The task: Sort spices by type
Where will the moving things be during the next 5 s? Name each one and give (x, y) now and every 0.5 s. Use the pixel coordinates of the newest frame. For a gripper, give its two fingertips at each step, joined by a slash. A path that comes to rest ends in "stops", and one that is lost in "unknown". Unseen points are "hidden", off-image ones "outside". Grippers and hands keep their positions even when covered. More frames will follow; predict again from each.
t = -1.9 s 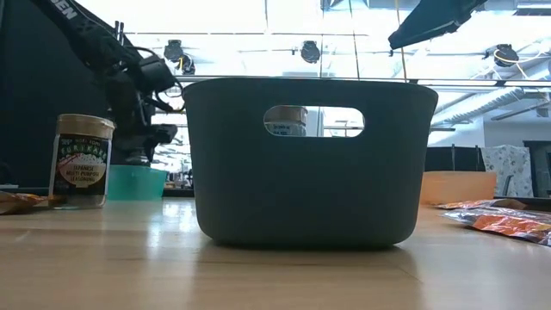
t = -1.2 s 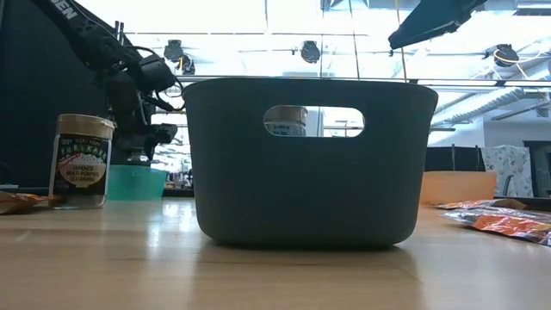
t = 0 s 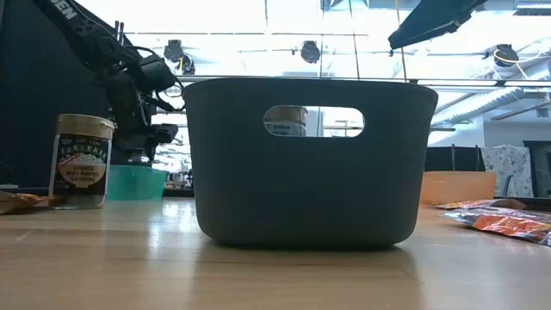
robot's left gripper: (131, 155)/(150, 157) (131, 155)/(150, 157) (129, 155)/(152, 157) (132, 136)/(156, 139) (197, 90)/(213, 78) (227, 29)/(223, 14) (223, 28)/(219, 3) (217, 40)/(214, 3) (203, 66)/(202, 41) (34, 53)/(6, 13) (30, 57)/(0, 30)
robot's right gripper: (390, 41)/(392, 45) (390, 41)/(392, 45) (390, 41)/(392, 45) (390, 41)/(392, 45) (389, 40)/(392, 44) (382, 28)/(388, 40) (368, 23)/(376, 39) (370, 38)/(377, 53) (378, 64)/(385, 76) (387, 72)/(391, 84) (387, 72)/(391, 84)

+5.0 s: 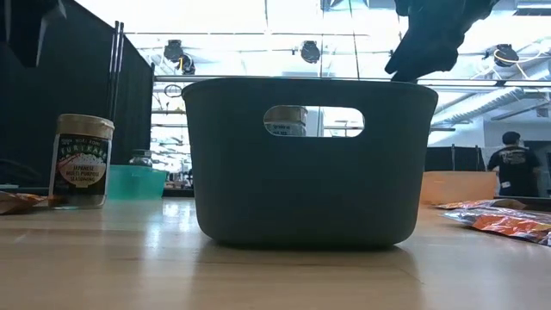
furikake jar with tan lid: (81, 162) (81, 162) (81, 162) (85, 162) (92, 162) stops
orange seasoning packet: (15, 202) (15, 202) (15, 202) (13, 199) (9, 193) (59, 57) (202, 6) (264, 4) (278, 6) (287, 6) (294, 12)
robot's left gripper: (30, 57)/(0, 30) outside outside outside outside outside outside outside outside outside outside
robot's right gripper: (387, 72)/(391, 84) (386, 70)/(389, 82) (386, 70)/(389, 82) (386, 70)/(389, 82) (386, 70)/(389, 82) (383, 67)/(384, 78) (359, 46)/(357, 54) (321, 44)/(320, 49) outside/(323, 9) outside/(305, 4) outside

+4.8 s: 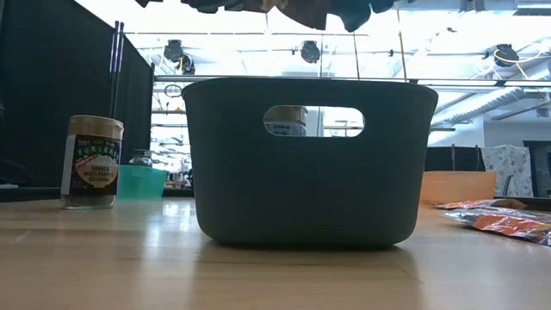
orange seasoning packet: (293, 7) (296, 19) (326, 56) hidden (433, 142) (435, 152) (430, 165) (427, 169) stops
robot's left gripper: outside outside (256, 47)/(254, 47) (233, 41)/(240, 47) (232, 42)/(239, 48) stops
robot's right gripper: outside (306, 0)/(306, 1) (343, 60)/(343, 60) (392, 104)/(393, 104) (438, 128)/(438, 128) (443, 144)/(443, 143) (437, 159)/(438, 159) (431, 159)/(431, 158) (431, 161)/(431, 161) stops

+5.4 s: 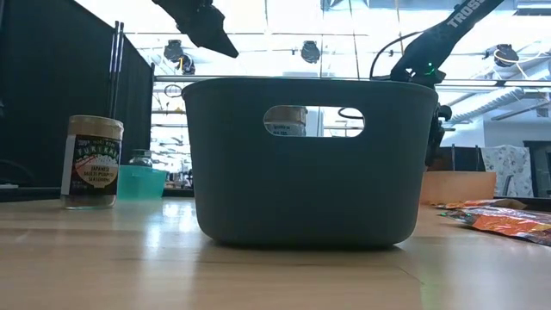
robot's left gripper: (231, 44)/(237, 51) (231, 44)/(237, 51) (231, 44)/(237, 51) (231, 44)/(237, 51) (230, 46)/(236, 53) (230, 46)/(236, 53) (230, 47)/(236, 53) (231, 39)/(236, 45) (233, 28)/(237, 32) (237, 17)/(242, 18) (238, 16)/(243, 17)
robot's right gripper: (430, 165)/(430, 163) (429, 166)/(431, 162) (432, 168)/(435, 163) (443, 169)/(446, 162) (446, 171)/(449, 164) (445, 172)/(450, 163) (421, 143)/(429, 137) (363, 97)/(370, 98) (349, 72)/(352, 80) outside/(349, 1) (339, 15)/(345, 25)

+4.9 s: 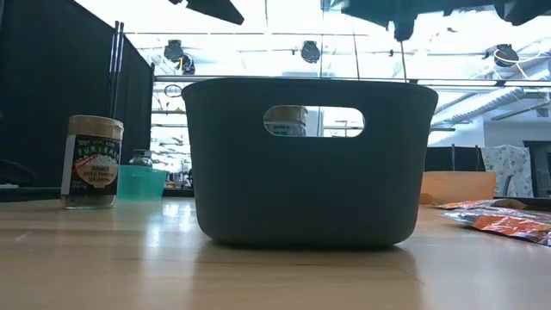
square spice jar with dark green label: hidden hidden hidden hidden hidden hidden hidden hidden (332, 116) (313, 84) (299, 46)
robot's left gripper: (239, 15)/(244, 16) (239, 14)/(245, 15) (239, 15)/(244, 16) (239, 15)/(244, 16) (239, 15)/(243, 17) (239, 15)/(243, 17) (239, 15)/(243, 17) (239, 15)/(243, 17) (239, 15)/(243, 17) (245, 13)/(247, 11) (251, 7)/outside
robot's right gripper: (339, 1)/(343, 13) (351, 50)/(363, 55) (352, 82)/(365, 85) (347, 135)/(365, 137) (338, 158)/(359, 158) (336, 168)/(356, 167) (338, 167)/(352, 166) (339, 160)/(352, 160) (327, 106)/(339, 110) (301, 47)/(309, 56) (299, 10)/(298, 22)

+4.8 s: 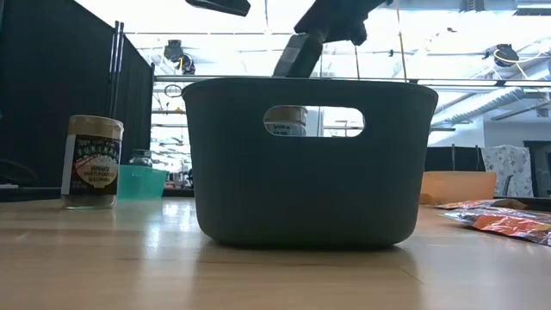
square spice jar with dark green label: (298, 59) (300, 25) (300, 22) (300, 23) (302, 25) (302, 25) (303, 22) (305, 18) (304, 12) (300, 2) hidden
robot's left gripper: (249, 7)/(251, 2) outside (272, 34)/(274, 21) (282, 12)/outside (284, 24)/outside (304, 41)/(309, 13) (306, 38)/(309, 21) (311, 21)/(315, 5) (309, 15)/(313, 3) outside outside
robot's right gripper: (298, 29)/(303, 40) outside outside outside outside outside outside outside outside outside/(358, 14) outside/(349, 15)

